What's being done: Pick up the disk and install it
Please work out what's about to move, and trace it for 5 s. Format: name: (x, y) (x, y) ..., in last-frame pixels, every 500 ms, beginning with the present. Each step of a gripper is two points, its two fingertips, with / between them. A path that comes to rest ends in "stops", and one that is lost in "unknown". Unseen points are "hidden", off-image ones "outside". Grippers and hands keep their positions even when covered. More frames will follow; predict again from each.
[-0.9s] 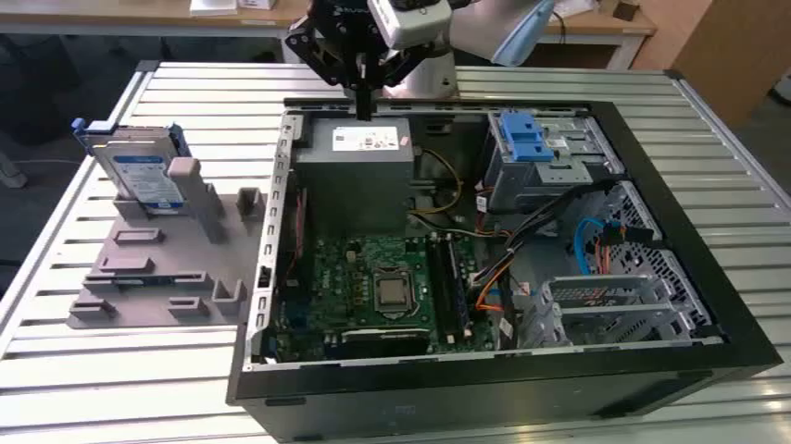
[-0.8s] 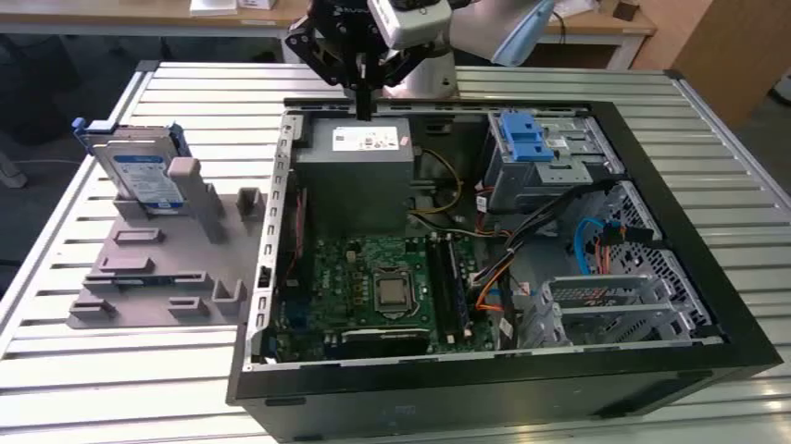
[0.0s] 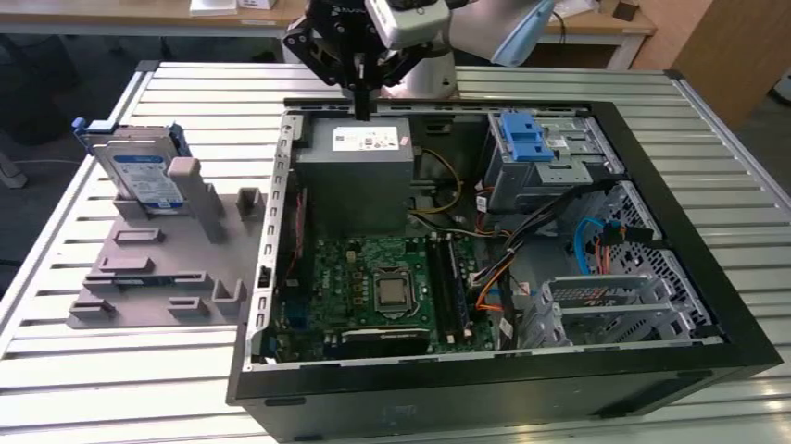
gripper: (366, 118)/(365, 118) (358, 118)/(358, 118) (351, 118)/(351, 118) (346, 118)/(345, 118) (342, 119)/(341, 119) (337, 119)/(337, 119) (333, 119)/(333, 119) (329, 120)/(329, 120) (325, 120)/(324, 120) (320, 120)/(320, 120) (315, 120)/(314, 120)

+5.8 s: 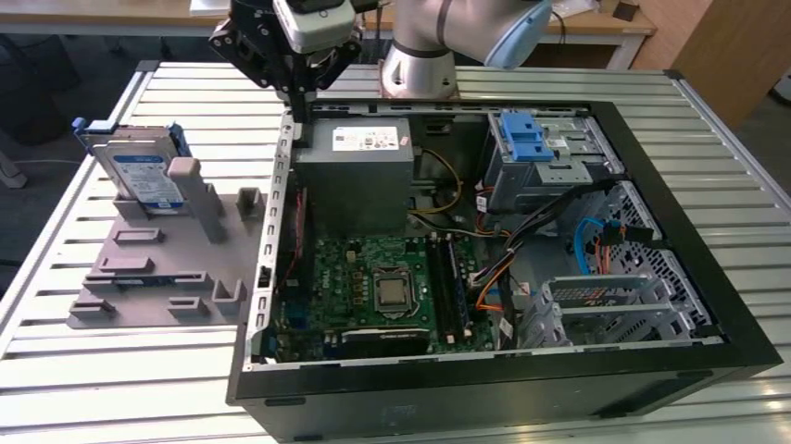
gripper: (306, 121)/(305, 121) (299, 121)/(298, 121) (288, 120)/(288, 120) (278, 119)/(277, 119) (272, 119)/(271, 119) (267, 119)/(267, 119) (263, 119)/(263, 119) (259, 120)/(259, 120) (256, 120)/(255, 120) (251, 121)/(250, 121) (246, 121)/(245, 121)

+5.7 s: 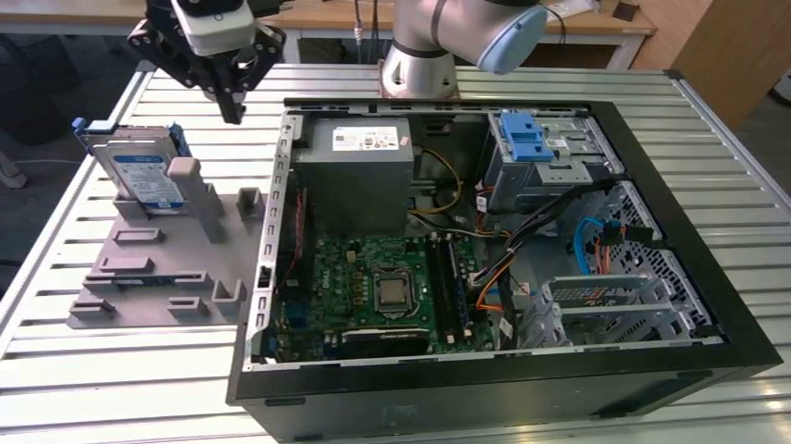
gripper: (239, 121)/(238, 121) (233, 122)/(233, 122) (227, 122)/(227, 122) (221, 122)/(221, 122) (215, 122)/(214, 122) (208, 122)/(207, 122) (201, 120)/(200, 120) (191, 116)/(191, 116) (182, 112)/(181, 112) (175, 111)/(174, 111) (169, 110)/(168, 110)

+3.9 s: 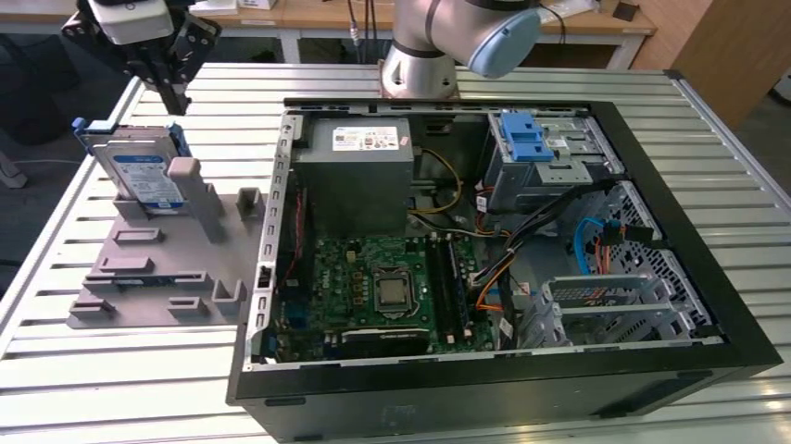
gripper: (183, 113)/(183, 113) (176, 111)/(176, 111) (170, 110)/(170, 110) (164, 109)/(164, 109) (159, 109)/(158, 108) (153, 108)/(152, 108) (146, 107)/(146, 107) (141, 105)/(141, 105) (134, 104)/(134, 104) (121, 103)/(121, 103) (107, 105)/(106, 105)

